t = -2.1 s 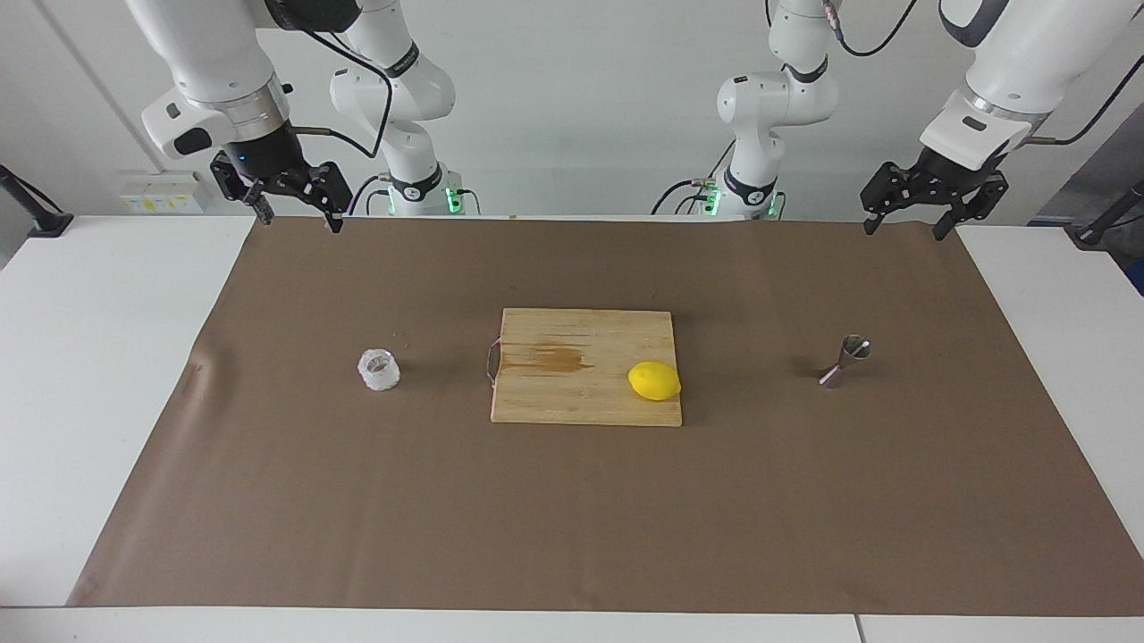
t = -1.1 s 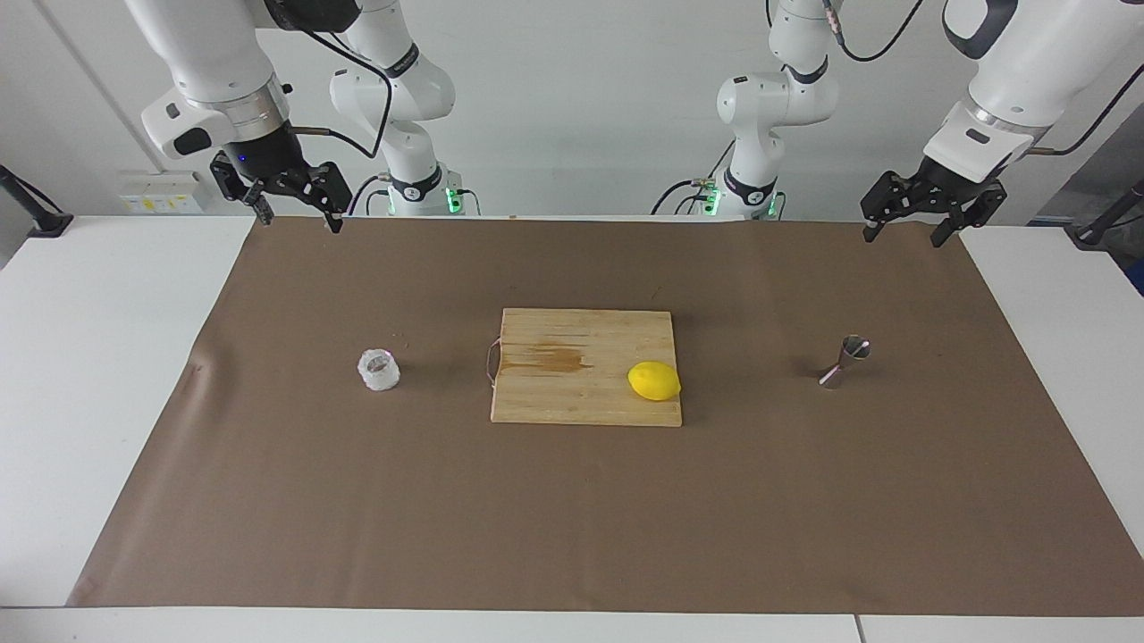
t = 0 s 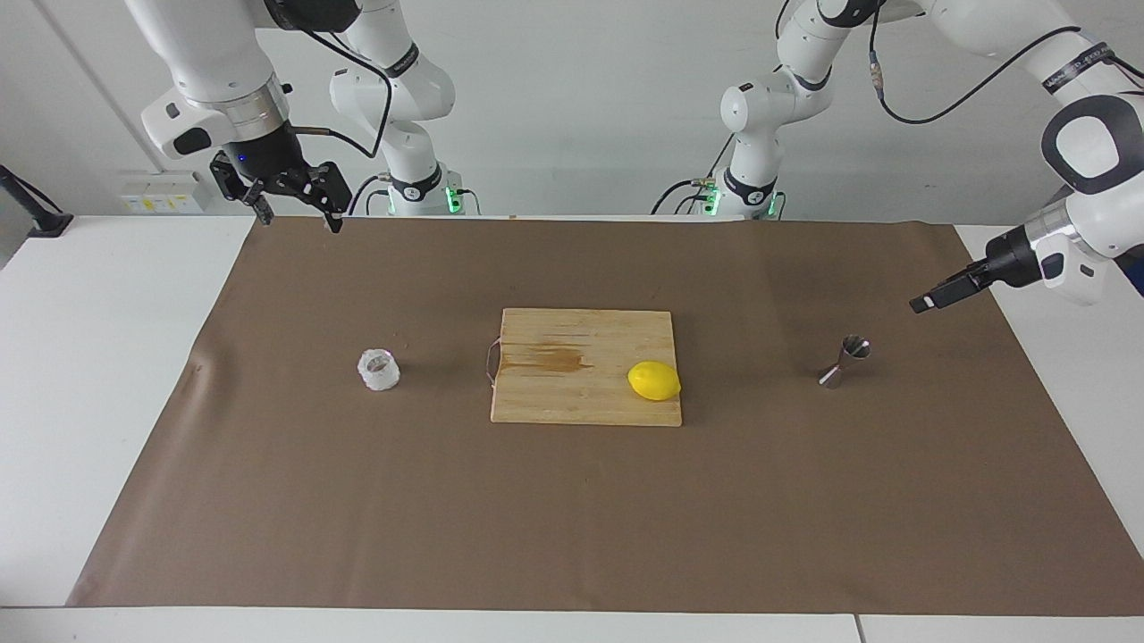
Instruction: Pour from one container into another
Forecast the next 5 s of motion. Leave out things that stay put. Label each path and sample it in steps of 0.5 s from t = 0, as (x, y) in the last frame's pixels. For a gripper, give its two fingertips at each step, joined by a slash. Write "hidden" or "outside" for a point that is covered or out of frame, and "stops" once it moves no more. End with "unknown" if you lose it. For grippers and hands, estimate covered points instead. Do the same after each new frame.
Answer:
robot's left gripper: (918, 304)/(947, 288) (919, 333)/(925, 305) (912, 355)/(903, 319) (896, 367)/(880, 327) (881, 375)/(862, 333) (876, 378)/(854, 336) (874, 380)/(850, 338) (872, 380)/(848, 338) (868, 381)/(844, 338) stops

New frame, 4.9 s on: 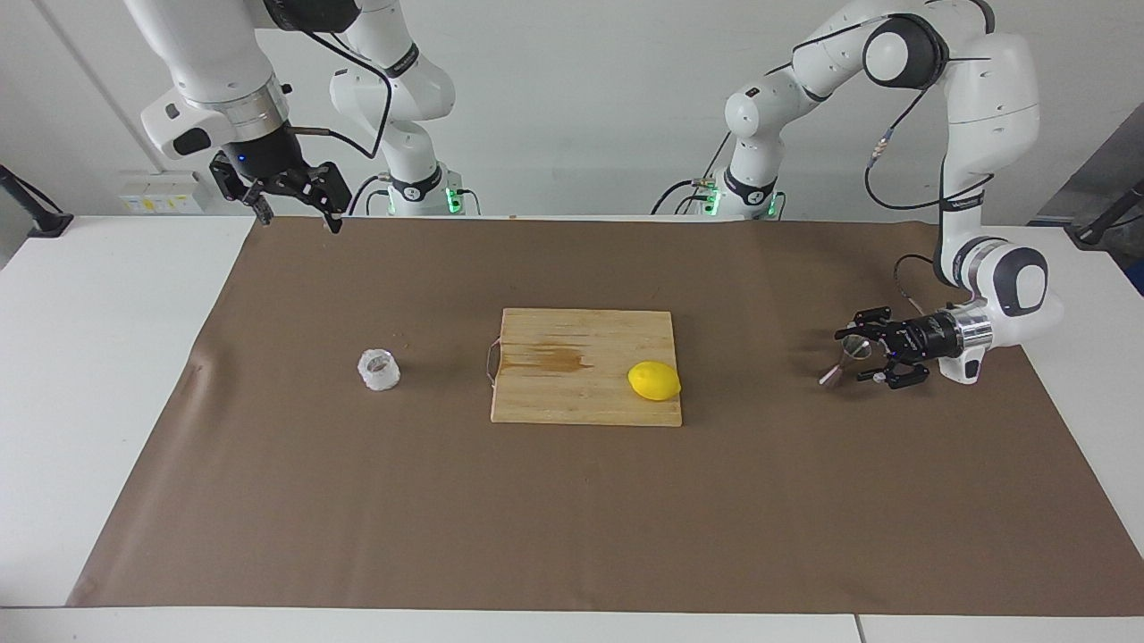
metal jigger: (846, 361) (846, 361) (846, 361) (847, 362) (845, 362) (838, 361) (800, 354) (730, 345) (657, 339) (607, 340) (577, 338)
robot's left gripper: (861, 377)/(840, 339) (857, 374)/(839, 342) (852, 370)/(840, 348) (850, 368)/(840, 350) (852, 369)/(841, 350) (849, 367)/(837, 348) (810, 358)/(800, 337) (725, 350)/(716, 329) (660, 341)/(652, 320) (596, 345)/(589, 325) (572, 343)/(564, 324)

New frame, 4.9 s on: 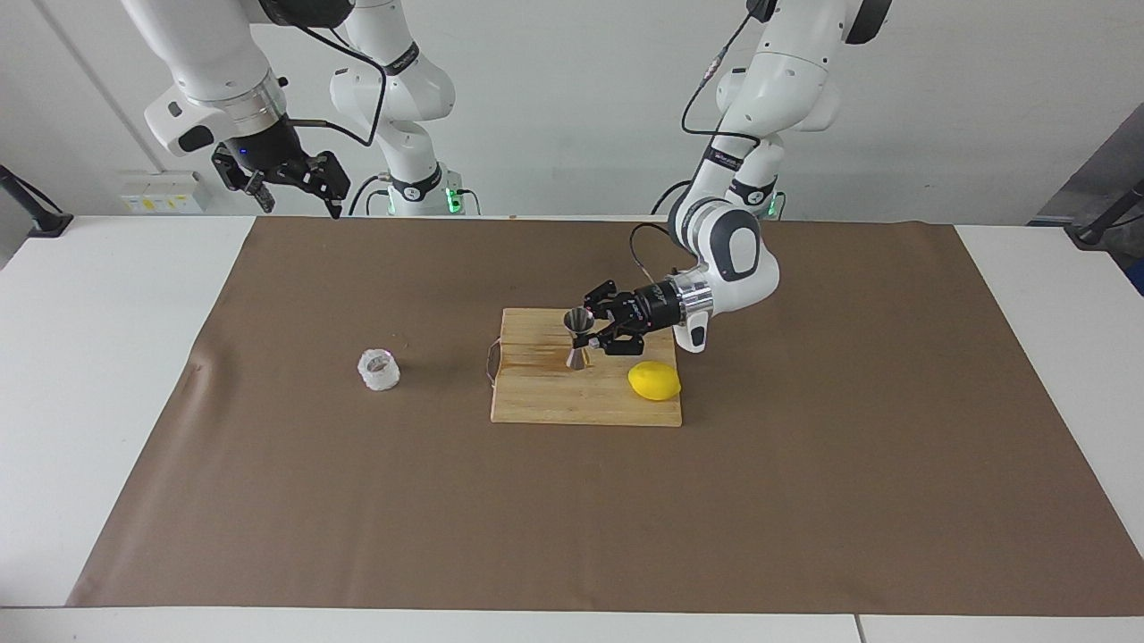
robot's left gripper: (575, 343)/(566, 324) (571, 350)/(563, 331) (569, 352)/(560, 333) (566, 352)/(557, 333) (566, 353)/(558, 334) (567, 355)/(558, 334) (571, 359)/(558, 330) (581, 365)/(562, 324) (587, 370)/(567, 330) (596, 369)/(578, 327) (630, 366)/(614, 322)
robot's right gripper: (272, 207)/(335, 213) (273, 207)/(335, 213) (274, 207)/(337, 213) (276, 205)/(338, 211) (276, 205)/(338, 211) (276, 205)/(338, 211) (276, 205)/(338, 211) (277, 205)/(339, 211) (284, 228)/(348, 223) (304, 257)/(362, 236) (323, 277)/(368, 242)

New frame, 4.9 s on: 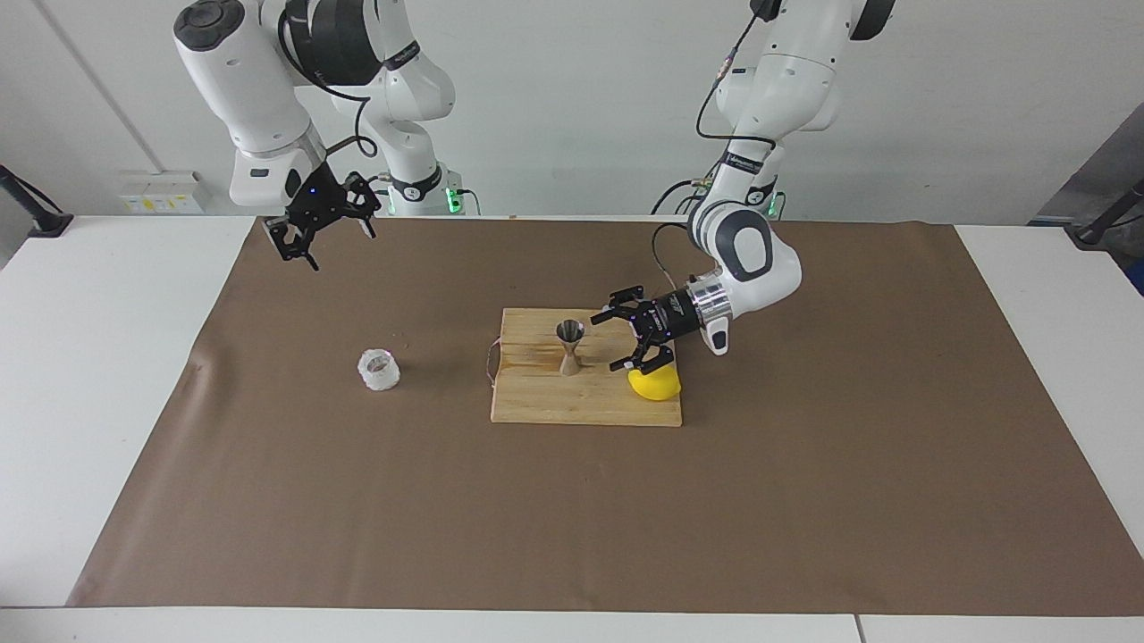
robot's left gripper: (619, 367)/(603, 323) (664, 355)/(653, 311) (728, 339)/(726, 296) (806, 324)/(808, 281) (814, 320)/(831, 284) (818, 285)/(854, 263) (836, 272)/(895, 261) (855, 270)/(916, 264) (872, 271)/(931, 267) (871, 271)/(932, 269) (879, 270)/(940, 268)
robot's right gripper: (322, 269)/(370, 237) (321, 307)/(355, 266) (318, 351)/(339, 307) (325, 373)/(341, 330) (338, 384)/(351, 342) (358, 393)/(369, 351) (366, 394)/(376, 352) (376, 394)/(385, 352) (379, 393)/(388, 352) (383, 390)/(390, 359) (387, 387)/(392, 364)

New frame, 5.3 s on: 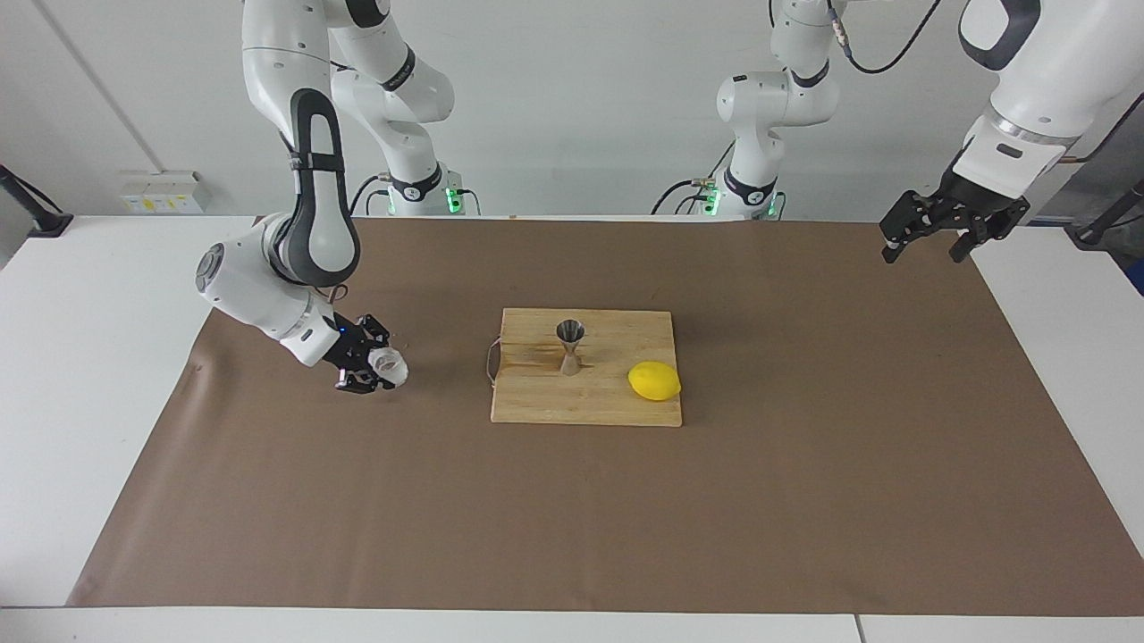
small clear glass: (388, 366) (399, 363) (433, 353) (500, 334) (532, 329) (549, 327) (548, 329) stops
robot's left gripper: (893, 256)/(956, 255) (896, 241)/(959, 241) (889, 232)/(954, 236) stops
robot's right gripper: (392, 386)/(398, 363) (407, 381)/(416, 357) (446, 373)/(455, 348) (495, 359)/(505, 334) (528, 347)/(538, 323) (536, 352)/(543, 330) (541, 352)/(545, 331) (538, 354)/(540, 333) stops

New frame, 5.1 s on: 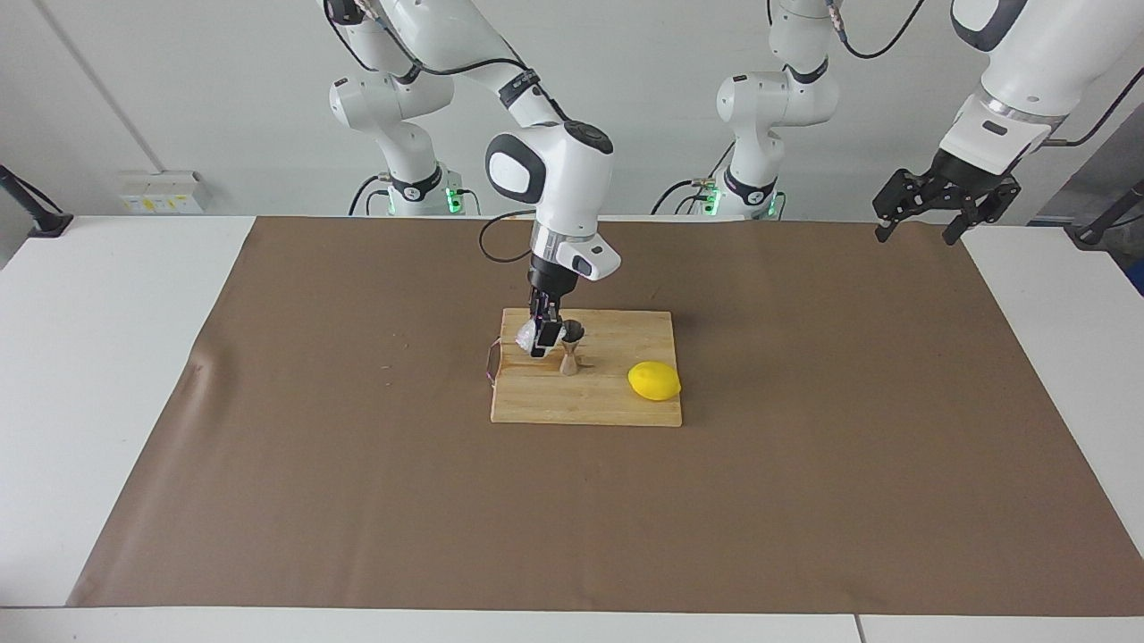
small clear glass: (542, 334) (546, 332) (549, 330) (549, 329) (548, 329) (545, 329) (546, 329) (548, 327) (552, 318) (536, 316) (522, 314)
robot's right gripper: (536, 356)/(533, 338) (539, 355)/(534, 338) (543, 351)/(537, 335) (544, 349)/(537, 333) (541, 350)/(534, 335) (540, 350)/(533, 335) (541, 350)/(534, 335) (545, 343)/(540, 327) (548, 338)/(545, 322) (535, 332)/(535, 314) (510, 340)/(512, 319)

